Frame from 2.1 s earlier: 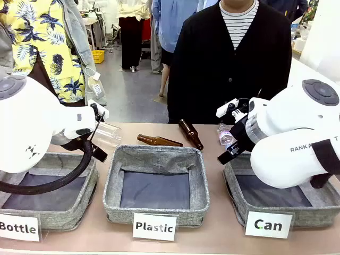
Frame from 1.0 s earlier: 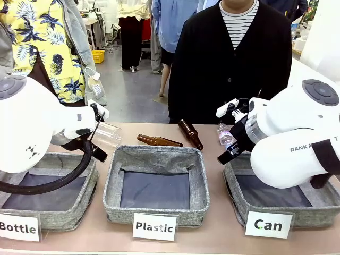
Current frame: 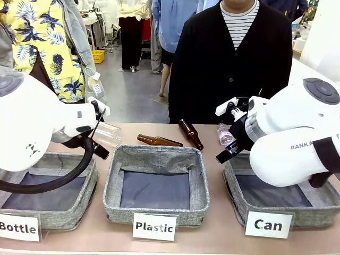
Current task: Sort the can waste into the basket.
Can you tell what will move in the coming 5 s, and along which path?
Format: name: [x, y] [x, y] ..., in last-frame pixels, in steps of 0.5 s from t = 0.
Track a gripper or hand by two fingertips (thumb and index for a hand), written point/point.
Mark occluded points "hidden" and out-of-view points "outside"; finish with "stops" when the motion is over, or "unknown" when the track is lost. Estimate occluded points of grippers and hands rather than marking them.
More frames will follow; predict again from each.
large clear plastic bottle: [99, 131] [99, 131] [99, 131] [99, 131] [99, 131] [99, 132] [99, 132] [103, 123] [122, 122] [144, 146] [156, 174]
human hand: outside outside outside [187, 96]/[184, 100] [157, 109]/[147, 112] [126, 130]/[108, 134] [118, 134]/[100, 141] [125, 121]/[109, 129] [157, 111]/[140, 122] [188, 135]/[172, 150] [196, 151]/[180, 169]
robot's left gripper: [107, 154]/[89, 142] [93, 122]/[79, 115] outside/[5, 118] outside outside outside stops
robot's right gripper: [232, 148]/[214, 160] [253, 140]/[235, 144] [326, 122]/[334, 104] outside outside outside [328, 126]/[312, 117] [332, 133]/[309, 127] [334, 132]/[310, 128] [339, 128]/[316, 127] [330, 122]/[311, 124]

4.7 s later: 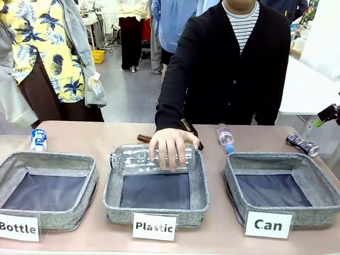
large clear plastic bottle: [152, 159] [158, 184] [160, 194] stops
crushed black can: [302, 145] [302, 145] [302, 145] [302, 145] [302, 145] [303, 145] [304, 145] [306, 144] [317, 129] [320, 123] [312, 141]
human hand: [197, 149]/[182, 166] [196, 153]/[178, 170] [193, 123]/[185, 134] [190, 102]/[190, 106] outside outside outside [190, 123]/[184, 126] [197, 110]/[194, 116] [201, 114]/[198, 118] [198, 132]/[192, 135]
robot's right gripper: [335, 124]/[314, 125] [326, 123]/[308, 127] [324, 124]/[307, 131] [318, 126]/[303, 133] [313, 135]/[298, 141] [307, 144]/[293, 149] [300, 149]/[296, 151] [301, 148]/[296, 149] [311, 134]/[305, 136] [319, 118]/[312, 120] [299, 150]/[298, 155]

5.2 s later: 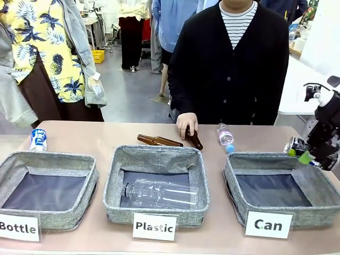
crushed black can: [311, 154] [290, 193] [284, 193] stops
brown glass bottle: [191, 134] [192, 122] [167, 109] [116, 129] [80, 167] [73, 189] [22, 196] [20, 197] [30, 193] [35, 191] [29, 193]
human hand: [197, 131]/[192, 135] [198, 117]/[191, 123] [175, 107]/[161, 108] [126, 133]/[106, 133] [94, 161]/[70, 162] [86, 173]/[63, 173] [97, 145]/[88, 148] [163, 101]/[159, 104] [192, 105]/[192, 108] outside outside
robot's left gripper: outside outside outside outside outside outside outside outside outside/[9, 154] outside/[12, 150] outside/[12, 151]
robot's right gripper: [300, 157]/[300, 162] [302, 151]/[303, 162] [302, 145]/[302, 160] [291, 131]/[295, 126] [302, 110]/[311, 85] [296, 113]/[303, 90] stops

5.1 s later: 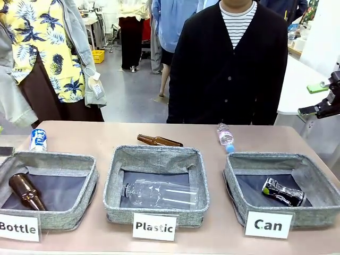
brown glass bottle: [160, 142] [160, 142] [160, 142] [160, 142] [160, 142] [160, 143] [155, 130] [149, 108] [124, 120] [87, 153] [73, 171]
blue and white can: [38, 141] [38, 141] [38, 141] [38, 141] [38, 141] [38, 141] [38, 141] [38, 141] [27, 135] [8, 126] hidden
human hand: outside outside [199, 109]/[197, 112] [188, 121]/[180, 124] [180, 138]/[164, 145] [169, 140]/[162, 146] [160, 125]/[156, 132] [152, 102]/[147, 108] [129, 114]/[119, 117] [97, 151]/[78, 149] [85, 160]/[67, 158]
robot's left gripper: outside/[12, 151] [25, 99]/[16, 114] [39, 106]/[15, 113] [41, 108]/[15, 114] [42, 118]/[16, 119] [47, 127]/[23, 129] [51, 140]/[27, 145] [47, 145]/[34, 148] [46, 143]/[36, 146] [29, 131]/[18, 133] outside

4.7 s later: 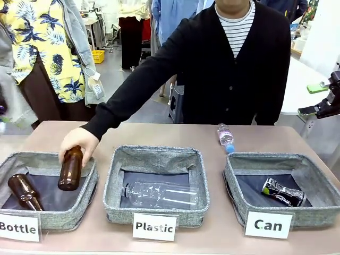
brown glass bottle: [72, 166] [73, 174] [74, 178] stops
blue and white can: [0, 122] hidden hidden hidden [35, 115] [123, 117] [211, 118] [252, 127] [281, 139] [282, 175] [279, 191]
human hand: [84, 165]/[62, 161] [86, 157]/[70, 156] [111, 131]/[102, 134] [164, 101]/[159, 104] [186, 101]/[185, 105] outside outside outside outside [212, 120]/[209, 122] [225, 129]/[218, 132]
robot's left gripper: outside outside outside outside outside [50, 113]/[51, 102] [218, 133]/[221, 113] [295, 146]/[291, 134] [300, 150]/[294, 140] [304, 158]/[296, 141] [304, 156]/[294, 134]
robot's right gripper: [297, 113]/[305, 91] [297, 113]/[305, 91] [297, 113]/[305, 91] [297, 113]/[305, 91] [297, 113]/[305, 91] [318, 123]/[319, 101] outside outside outside stops

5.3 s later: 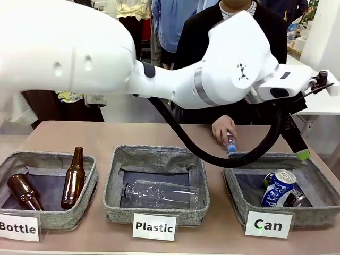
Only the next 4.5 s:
small plastic bottle with blue cap: [228, 138] [225, 130] [209, 118] [187, 130] [170, 161] [155, 181] stops
human hand: [237, 137]/[226, 143] [232, 128]/[225, 133] [213, 110]/[208, 120] [193, 122]/[182, 138] [186, 147]/[172, 159] [183, 141]/[171, 149] [197, 96]/[192, 103] [197, 104]/[195, 109] outside outside
robot's left gripper: [308, 159]/[297, 137] [270, 125]/[261, 108] [98, 55]/[104, 60] outside/[8, 113] stops
robot's right gripper: outside outside [288, 118]/[294, 100] [281, 111]/[293, 86] stops

